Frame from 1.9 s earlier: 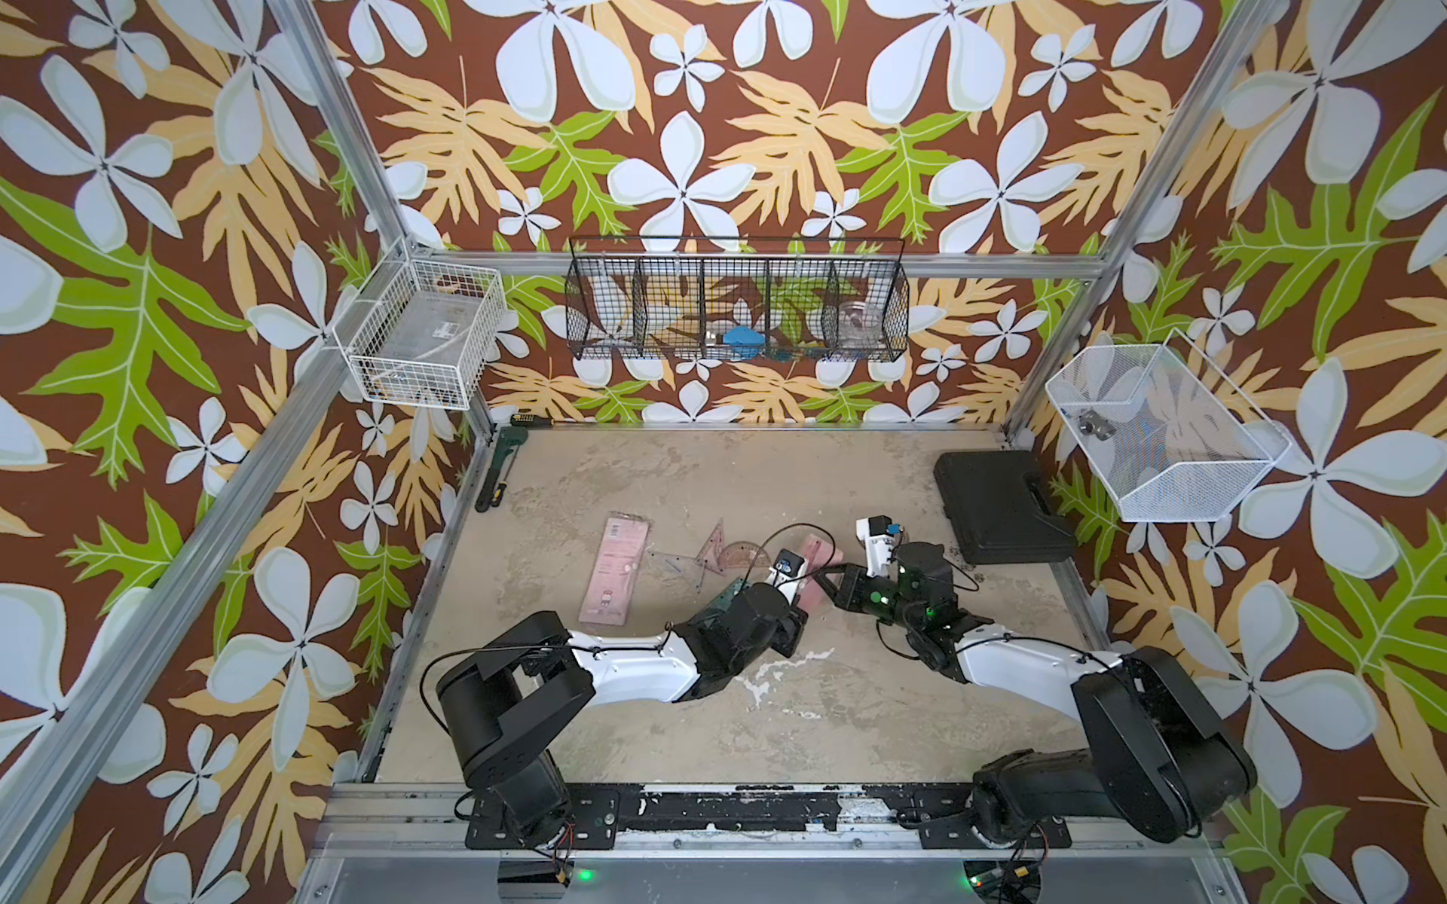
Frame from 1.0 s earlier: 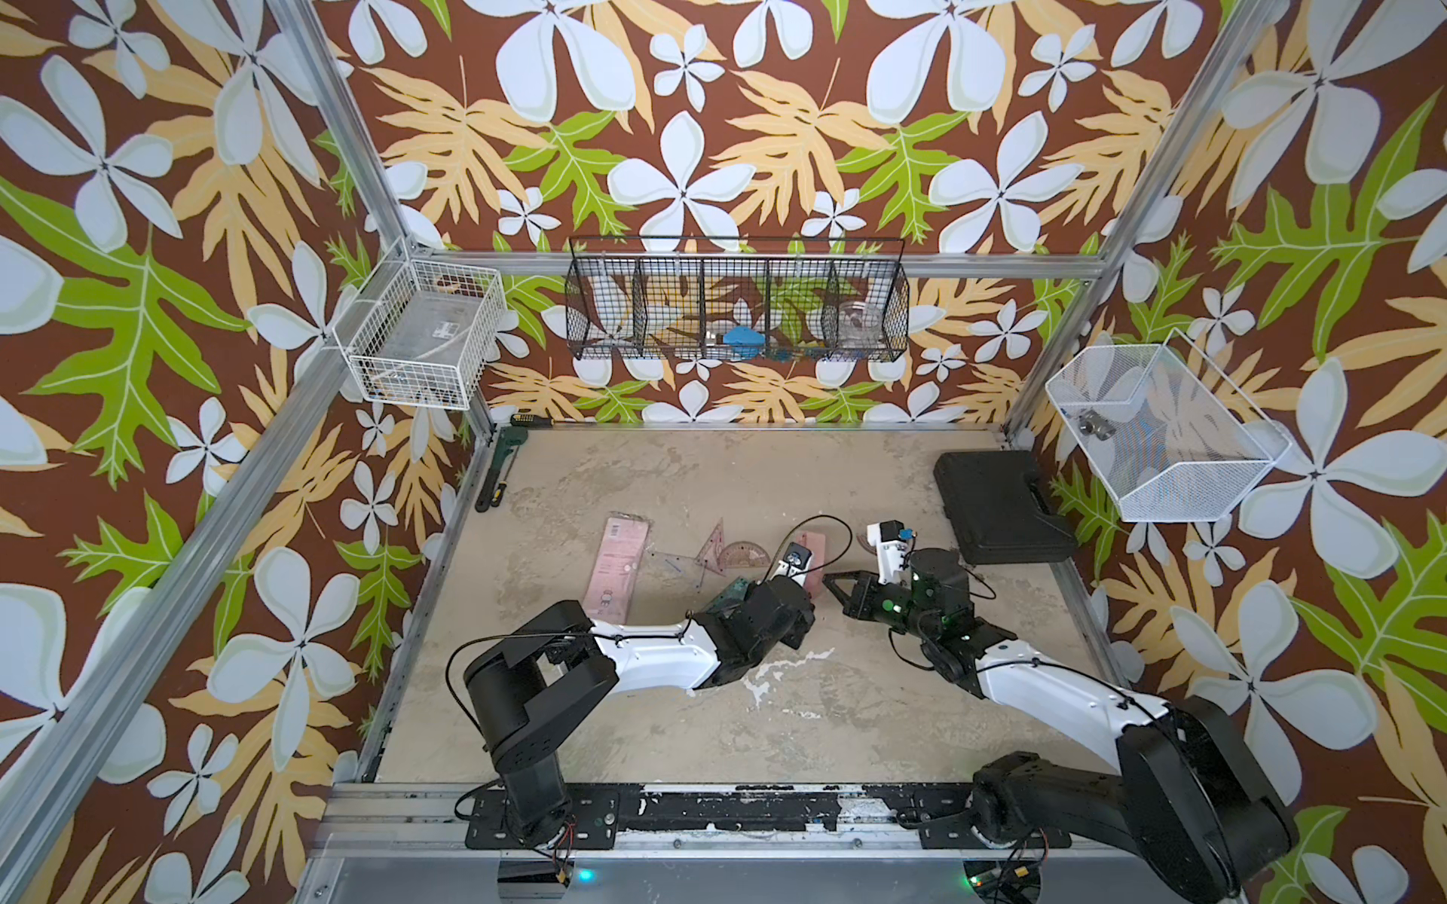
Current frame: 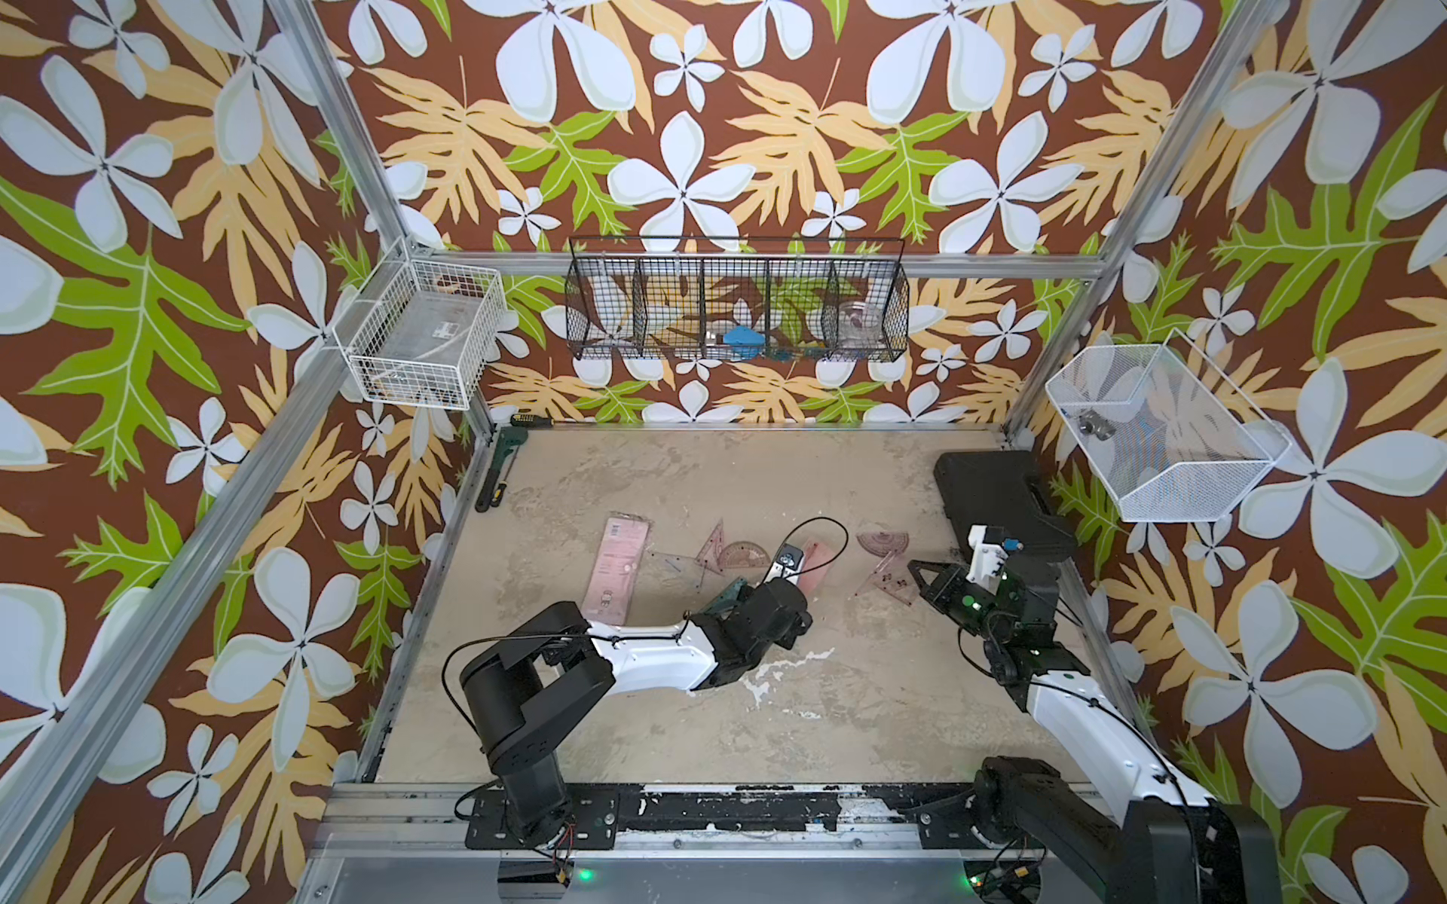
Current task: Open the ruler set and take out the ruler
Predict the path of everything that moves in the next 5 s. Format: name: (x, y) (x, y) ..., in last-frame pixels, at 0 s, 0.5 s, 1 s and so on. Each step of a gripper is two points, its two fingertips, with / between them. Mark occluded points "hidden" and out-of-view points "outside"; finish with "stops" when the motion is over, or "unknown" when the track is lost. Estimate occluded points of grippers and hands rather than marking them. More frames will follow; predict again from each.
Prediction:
pink triangle set square: (886, 579) (862, 579) (846, 570) stops
robot's left gripper: (785, 593)/(786, 593) (783, 594)/(784, 594) (782, 594)/(784, 594) (783, 595)/(784, 595) (785, 595)/(787, 595) (785, 593)/(786, 593) (786, 590)/(787, 590) (789, 588)/(790, 589) (791, 595)/(792, 596) (803, 608)/(804, 609) (812, 612)/(813, 613)
robot's right gripper: (910, 564)/(910, 564) (881, 562)/(881, 562) (872, 562)/(873, 563) (882, 541)/(891, 551) (834, 549)/(835, 549) (802, 578)/(802, 578) (808, 587)/(809, 587) (806, 589)/(807, 590) (800, 583)/(804, 583) (787, 587)/(791, 587) (788, 584)/(789, 584)

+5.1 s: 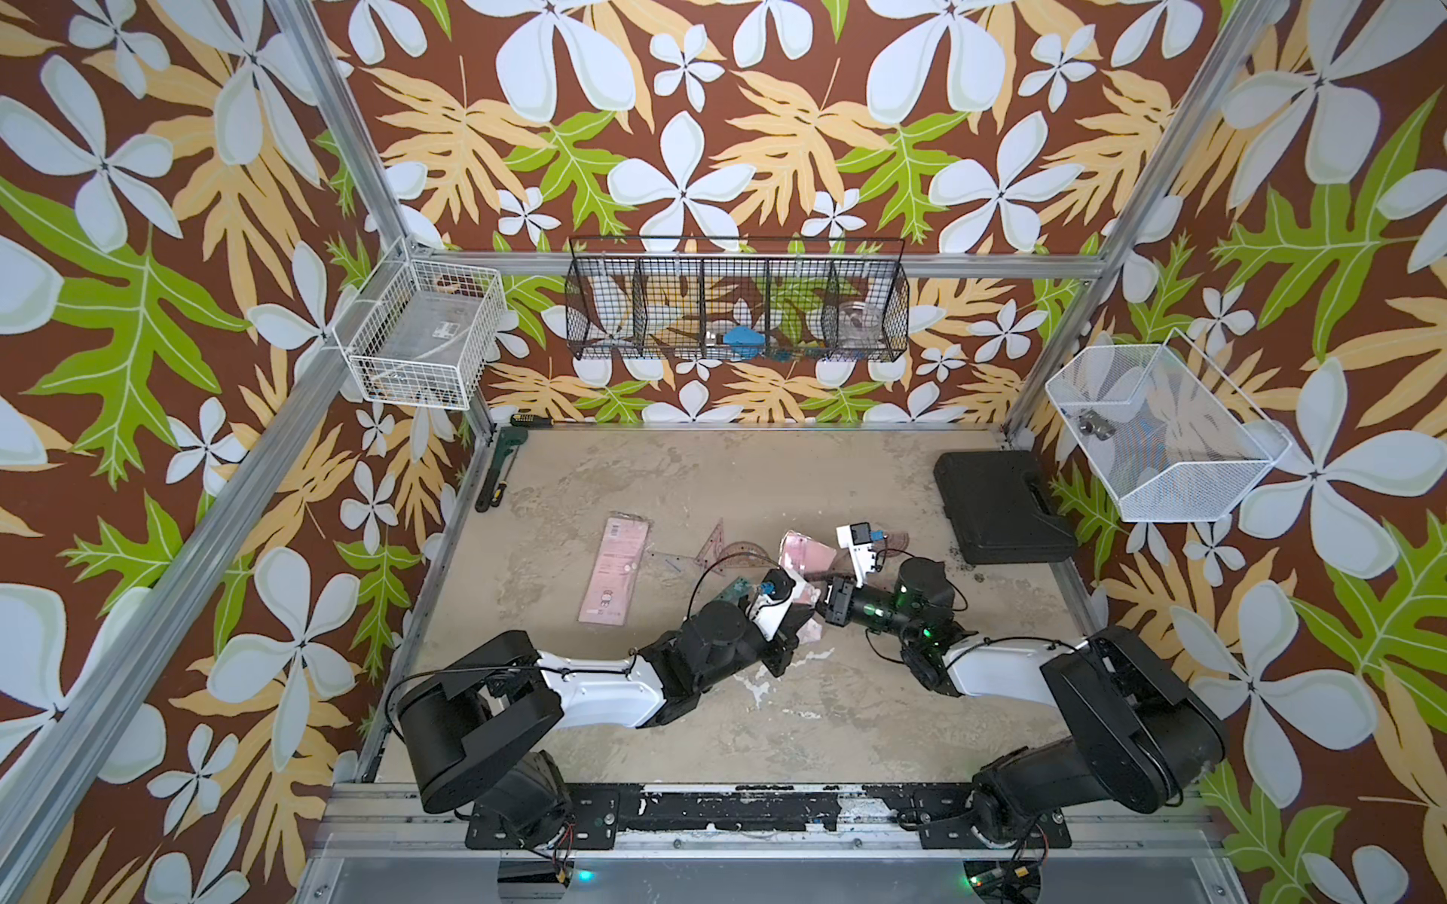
pink ruler set pouch: (803, 574) (805, 574) (804, 577) (803, 579) (801, 578) (794, 564) (791, 554) (804, 533) (824, 514) (818, 520) (813, 521)
pink straight ruler: hidden hidden hidden hidden (821, 574) (816, 574) (801, 609) (823, 633) (857, 636) (843, 640) (842, 640)
robot's left gripper: (813, 612)/(814, 612) (797, 601)/(797, 602) (801, 604)/(802, 605) (810, 611)/(810, 612) (812, 613)/(812, 614) (787, 594)/(787, 594) (776, 582)/(777, 582) (788, 549)/(789, 549) (816, 530)/(816, 530) (810, 530)/(810, 530) (802, 507)/(825, 520)
robot's right gripper: (788, 582)/(789, 582) (799, 580)/(799, 580) (790, 586)/(794, 585) (791, 582)/(794, 579) (788, 579)/(789, 579) (797, 573)/(797, 573) (800, 577)/(800, 576) (816, 617)/(816, 617) (859, 624)/(859, 625) (849, 632)/(849, 632) (848, 616)/(858, 625)

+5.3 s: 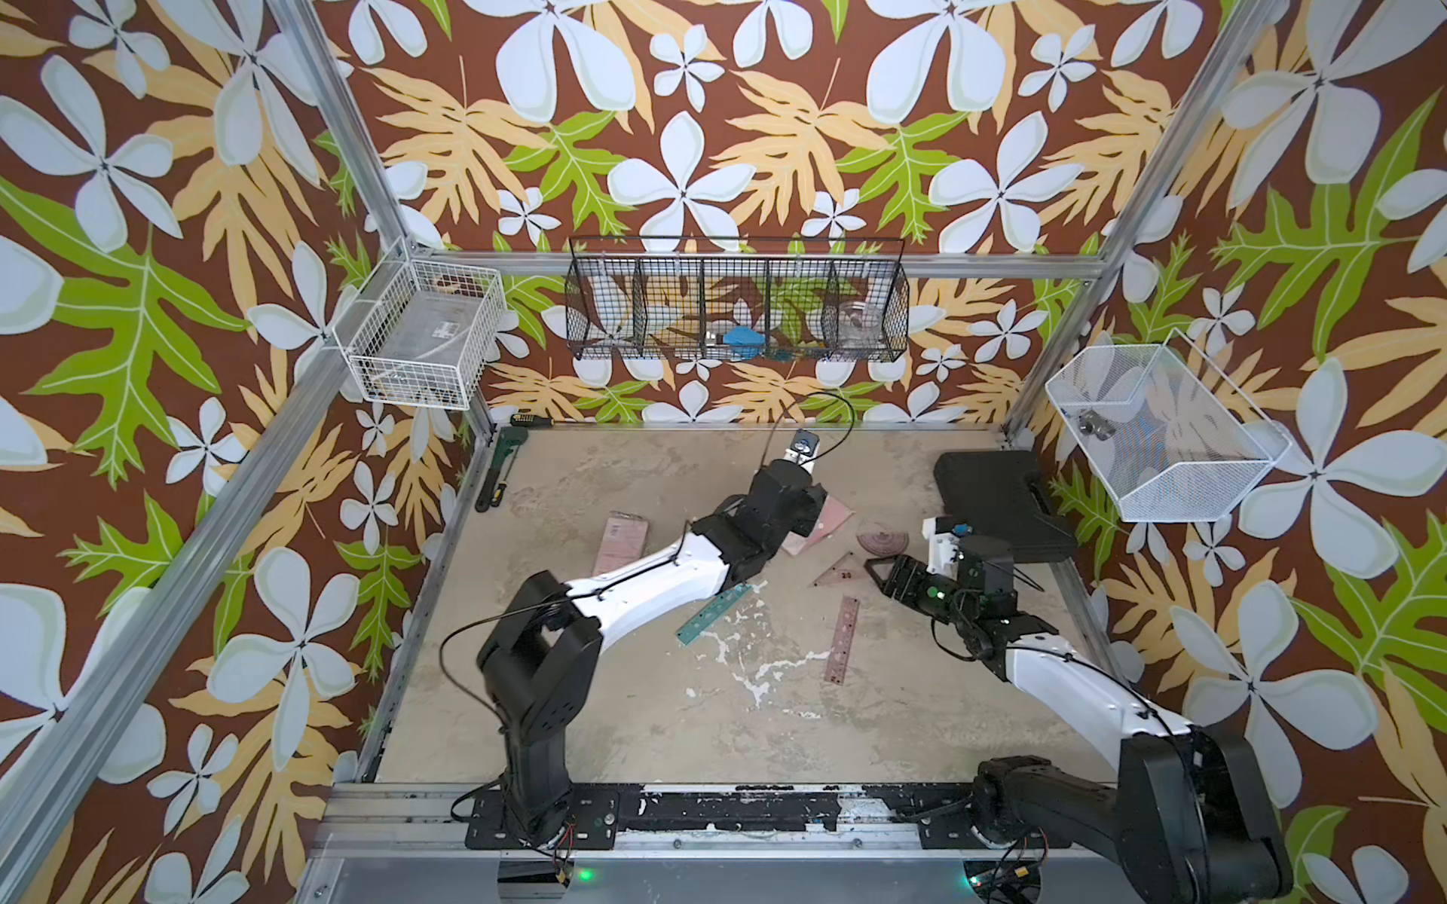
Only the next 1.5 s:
robot's left gripper: (782, 472)/(815, 486) (566, 544)/(626, 537) (521, 579)/(581, 562) (526, 556)/(583, 542)
robot's right gripper: (867, 563)/(889, 575) (935, 539)/(982, 552) (943, 563)/(1002, 575) (933, 544)/(992, 550)

